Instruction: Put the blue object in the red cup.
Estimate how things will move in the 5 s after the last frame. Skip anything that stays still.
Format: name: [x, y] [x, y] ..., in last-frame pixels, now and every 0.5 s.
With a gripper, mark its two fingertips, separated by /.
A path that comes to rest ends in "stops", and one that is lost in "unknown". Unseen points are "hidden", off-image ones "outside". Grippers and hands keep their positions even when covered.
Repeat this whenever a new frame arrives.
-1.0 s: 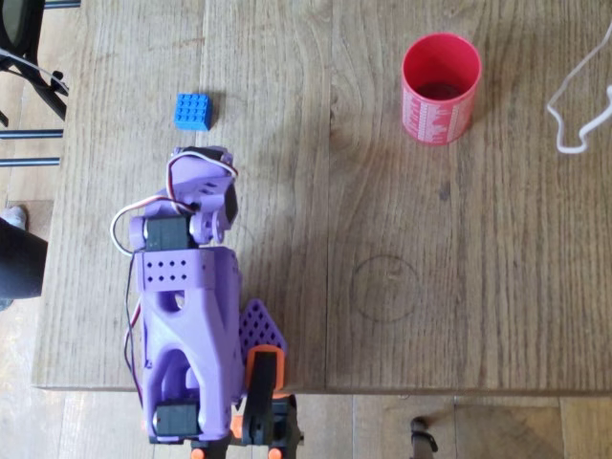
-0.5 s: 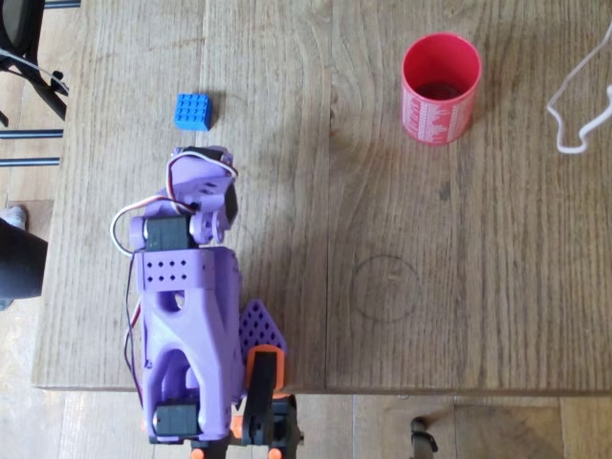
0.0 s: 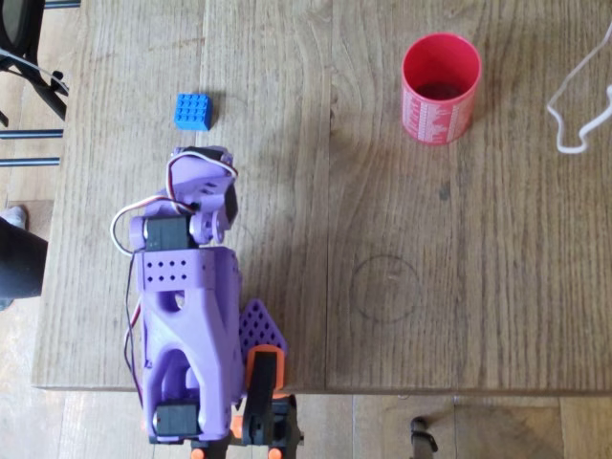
blue toy brick: [193, 112] [193, 112] [193, 112] [193, 112] [193, 112] [193, 112] [197, 112] hidden hidden [448, 8] [405, 20]
purple gripper: [218, 169]/[223, 158] [251, 142]/[258, 132] [197, 86]/[202, 75] [161, 111]/[162, 96] [185, 107]/[188, 83] [190, 134]/[197, 52] [205, 138]/[212, 91] [236, 105]/[248, 72] outside [438, 21]/[467, 0] [396, 32]/[428, 4]

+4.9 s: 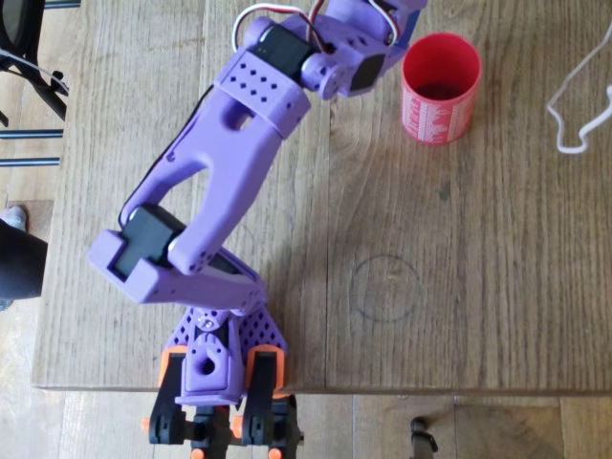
blue toy brick: [403, 18] [412, 26] [422, 33] [432, 40] [433, 57] [434, 74] [435, 87] stops
purple gripper: [394, 31]/[426, 2] [404, 38]/[438, 14] [414, 45]/[450, 26] [424, 53]/[463, 38] [425, 59]/[455, 46] [426, 65]/[447, 54] [427, 70]/[441, 60] outside outside outside [209, 134]/[215, 126]

